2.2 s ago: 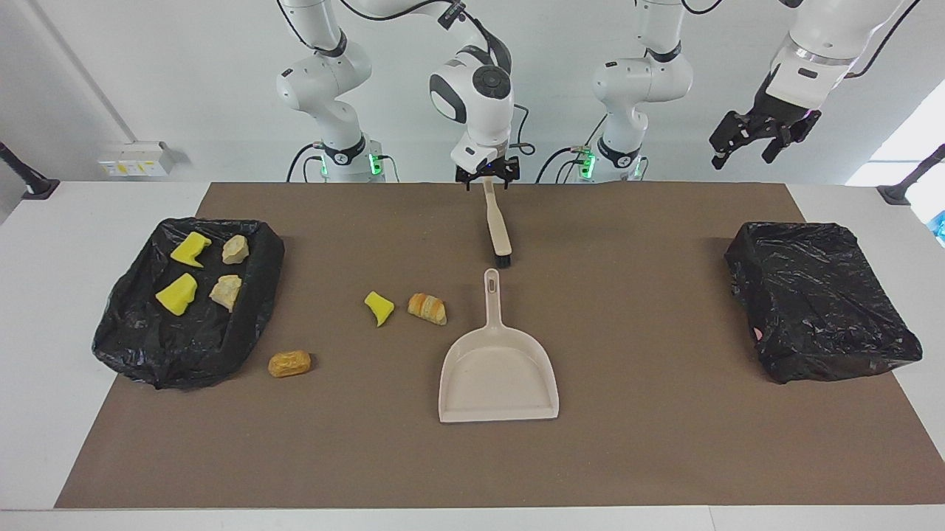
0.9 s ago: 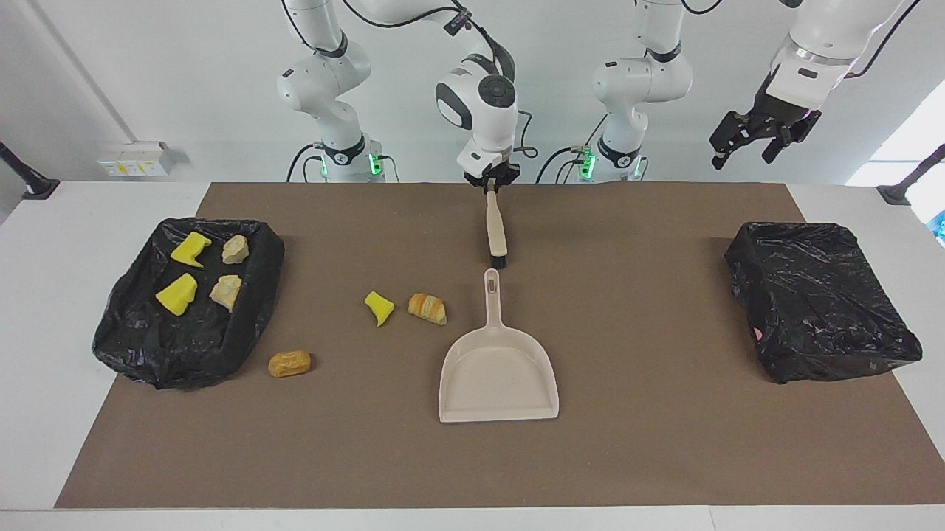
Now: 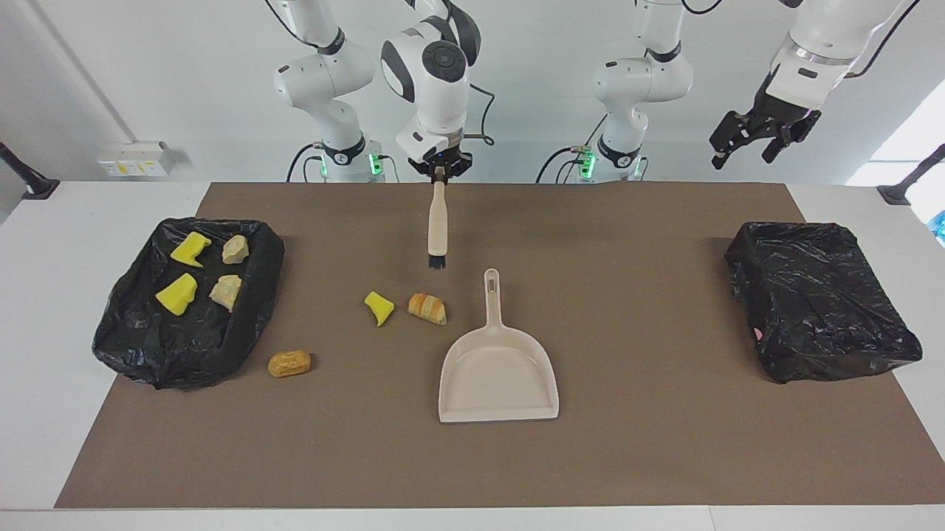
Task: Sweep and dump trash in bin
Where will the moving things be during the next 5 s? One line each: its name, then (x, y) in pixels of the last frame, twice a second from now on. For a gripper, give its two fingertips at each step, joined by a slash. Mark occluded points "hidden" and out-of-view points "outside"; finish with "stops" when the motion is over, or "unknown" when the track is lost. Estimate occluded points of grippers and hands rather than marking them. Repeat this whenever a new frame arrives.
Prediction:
beige hand brush: (437, 223) (358, 269) (273, 318) (267, 339) (302, 337) (337, 324) (320, 321) (325, 319) (332, 315) stops
brown bread roll: (289, 363) (289, 363) (289, 363) (292, 362) (315, 354) (361, 342) (366, 341) stops
robot's left gripper: (720, 166)/(766, 159) (710, 165)/(757, 160) (673, 193)/(720, 188) (570, 248)/(614, 243) (488, 282)/(529, 282) (459, 277)/(499, 280) (459, 282)/(496, 285) (471, 287)/(483, 288) (483, 290)/(487, 290) (475, 289)/(501, 292) (479, 305)/(519, 309)
robot's right gripper: (434, 182)/(445, 183) (346, 226)/(358, 227) (266, 273)/(279, 274) (258, 294)/(271, 294) (294, 293)/(305, 292) (325, 277)/(337, 275) (303, 278)/(315, 275) (311, 274)/(322, 272) (325, 273)/(336, 271) stops

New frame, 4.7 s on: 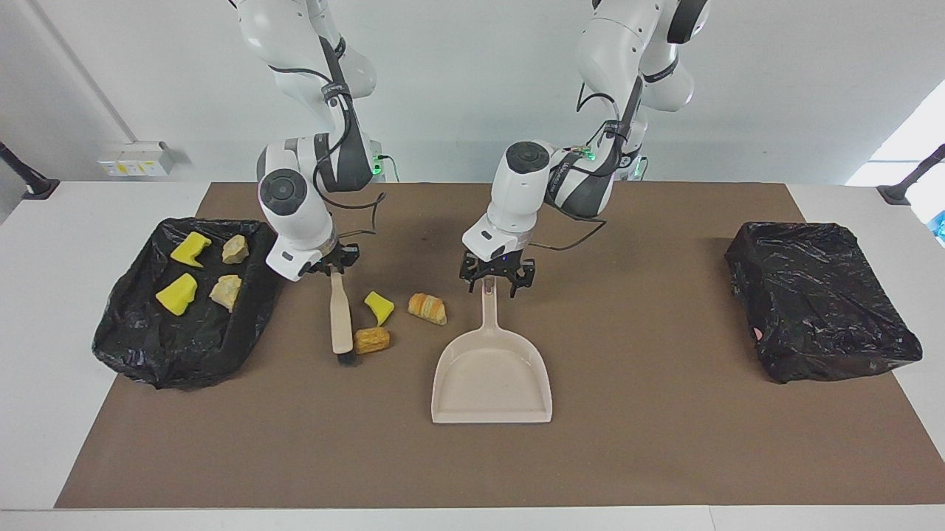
beige hand brush: (341, 314) (334, 308) (335, 302) (329, 298) (340, 298) (359, 296) (381, 293) (421, 286) (452, 279) (422, 287) (388, 310)
beige dustpan: (492, 369) (492, 369) (492, 369) (486, 370) (499, 367) (518, 346) (525, 310) (516, 301) stops
yellow-green sponge piece: (380, 307) (380, 307) (380, 307) (380, 307) (380, 307) (382, 307) (400, 308) (448, 291) (481, 284) stops
striped croissant piece: (427, 308) (427, 308) (427, 308) (427, 308) (427, 308) (427, 308) (429, 308) (477, 289) (508, 276) stops
brown bread roll: (371, 339) (371, 341) (371, 341) (371, 341) (372, 341) (380, 343) (398, 346) (409, 348) stops
robot's left gripper: (472, 291)/(509, 295) (477, 306)/(518, 311) (479, 308)/(504, 311) (485, 309)/(498, 312) (523, 307)/(536, 313) (559, 291)/(570, 300) (572, 263)/(581, 273) (561, 256)/(569, 265) stops
robot's right gripper: (330, 273)/(341, 271) (327, 263)/(338, 262) (328, 257)/(338, 256) (323, 253)/(334, 252) (333, 253)/(344, 252) (356, 252)/(366, 251) (380, 249)/(390, 248) (416, 243)/(426, 243) (458, 236)/(468, 235) (420, 241)/(431, 240) (364, 266)/(375, 266)

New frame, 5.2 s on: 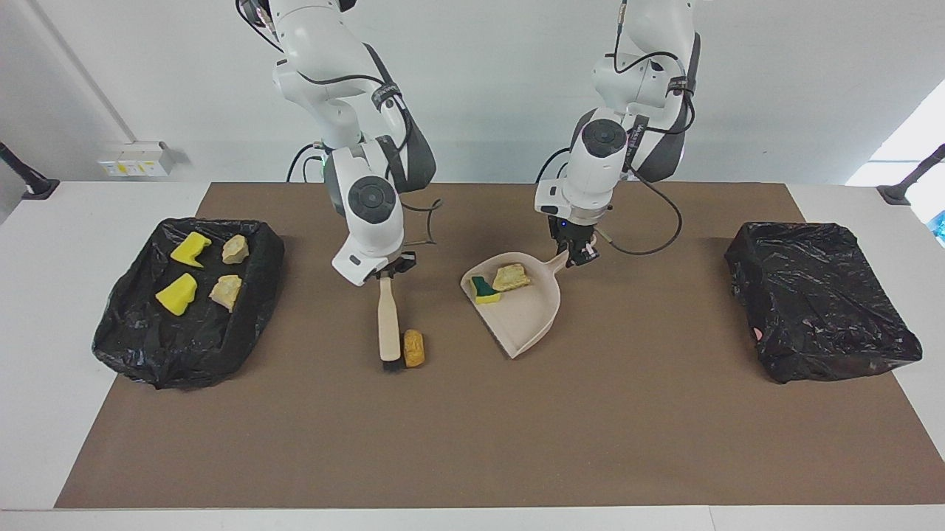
beige hand brush: (388, 322) (465, 311) (496, 294) (466, 288) (438, 280) (465, 250) (487, 227) (494, 224) stops
beige dustpan: (515, 299) (515, 299) (515, 301) (518, 301) (531, 310) (538, 311) (542, 311) (562, 318) (595, 297) (607, 252) (666, 242)
yellow-green sponge piece: (484, 289) (484, 289) (503, 288) (499, 296) (515, 307) (522, 308) (526, 308) (545, 317) (575, 294) (584, 245) (645, 238)
striped croissant piece: (511, 276) (511, 276) (524, 280) (521, 283) (536, 292) (542, 292) (545, 292) (562, 299) (596, 280) (611, 239) (669, 228)
brown bread roll: (413, 348) (490, 326) (531, 311) (530, 313) (547, 323) (555, 323) (560, 323) (581, 330) (609, 313) (610, 272) (677, 262)
robot's left gripper: (560, 256)/(569, 265) (560, 256)/(569, 265) (560, 256)/(569, 265) (561, 257)/(569, 265) (573, 261)/(583, 270) (583, 261)/(593, 269) (583, 261)/(593, 269) (591, 263)/(601, 271) (647, 257)/(658, 267) (666, 225)/(671, 237) (718, 206)/(726, 217)
robot's right gripper: (380, 277)/(391, 276) (433, 276)/(443, 272) (470, 259)/(479, 254) (444, 249)/(454, 244) (426, 237)/(437, 235) (452, 211)/(463, 210) (477, 187)/(487, 187) (484, 188)/(493, 188) (484, 193)/(501, 192) (475, 192)/(512, 191) (436, 189)/(477, 184)

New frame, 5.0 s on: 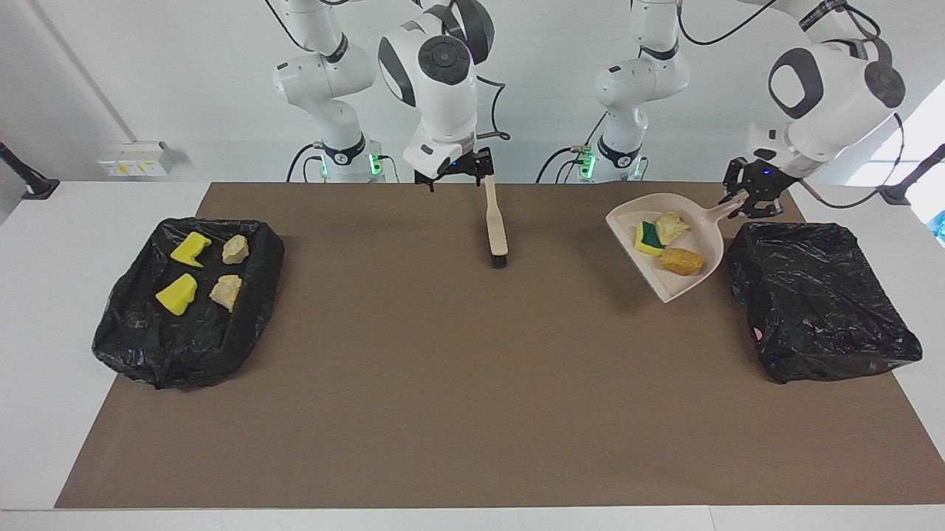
beige dustpan: (669, 242) (766, 239) (836, 250) (853, 267) (873, 270) (888, 263) (906, 249) (850, 255) (745, 282) (638, 310) (535, 338)
yellow-green sponge piece: (648, 237) (745, 237) (810, 247) (813, 266) (789, 284) (784, 286) (786, 286) (786, 286) hidden (786, 286) (786, 286)
striped croissant piece: (672, 227) (764, 223) (832, 234) (840, 255) (817, 271) (810, 273) (809, 277) (809, 277) hidden (809, 277) (809, 277)
brown bread roll: (681, 261) (786, 255) (854, 267) (854, 289) (828, 316) stops
robot's left gripper: (723, 205)/(731, 216) (811, 191)/(823, 201) (898, 204)/(910, 214) (925, 224)/(936, 236) outside outside outside (921, 185)/(939, 195) (759, 208)/(777, 213) (633, 243)/(648, 245) (527, 276)/(541, 279)
robot's right gripper: (433, 189)/(475, 184) (362, 187)/(409, 178) (306, 188)/(357, 182) (234, 191)/(289, 192) (199, 174)/(255, 178) (206, 159)/(262, 163) (203, 161)/(257, 166) (210, 159)/(262, 163) stops

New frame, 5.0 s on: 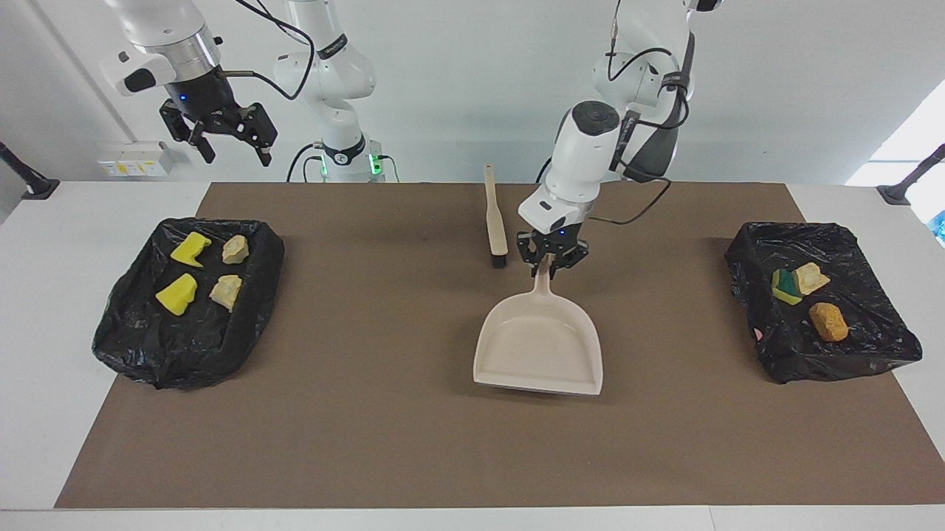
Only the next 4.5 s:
beige dustpan: (539, 338) (498, 336) (476, 336) stops
robot's left gripper: (536, 274)/(550, 276) (487, 274)/(500, 277) (467, 281)/(480, 282) (467, 284)/(497, 286) (523, 280)/(563, 277) (618, 249)/(660, 247) (683, 232)/(725, 233) (721, 209)/(767, 209) (738, 162)/(790, 160) (748, 156)/(800, 153)

